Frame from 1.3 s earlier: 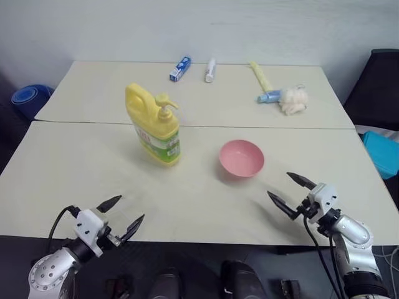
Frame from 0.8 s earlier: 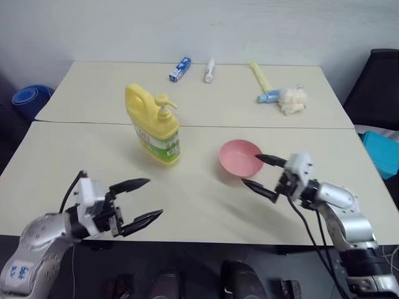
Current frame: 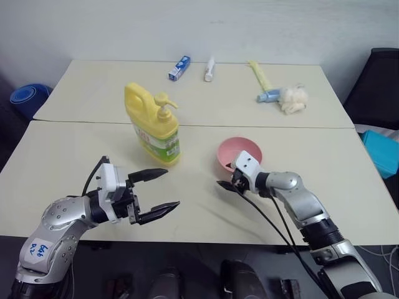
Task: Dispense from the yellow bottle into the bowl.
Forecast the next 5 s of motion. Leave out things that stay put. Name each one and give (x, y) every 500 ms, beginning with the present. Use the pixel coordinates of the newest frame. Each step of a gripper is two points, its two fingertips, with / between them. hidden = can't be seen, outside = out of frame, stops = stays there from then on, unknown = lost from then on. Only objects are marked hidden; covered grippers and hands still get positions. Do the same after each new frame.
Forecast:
pink bowl: (239, 156) (238, 156) (236, 156) (216, 140) (196, 125) (186, 119) (183, 119) (189, 126) (233, 147) (258, 159) (258, 161)
left gripper: (168, 171)/(180, 202) (166, 163)/(179, 194) (165, 158)/(179, 188) (163, 124)/(172, 143) (161, 91)/(165, 98) (164, 78)/(166, 81) (164, 87)/(165, 89) (164, 85)/(166, 88) (143, 119)/(145, 122) (128, 160)/(138, 174) (123, 166)/(142, 189)
right gripper: (226, 165)/(216, 181) (226, 164)/(217, 180) (224, 164)/(219, 176) (209, 152)/(204, 163) (194, 139)/(189, 149) (186, 134)/(181, 144) (182, 134)/(177, 144) (187, 139)/(182, 149) (228, 160)/(223, 167) (251, 169)/(246, 178) (255, 160)/(248, 178)

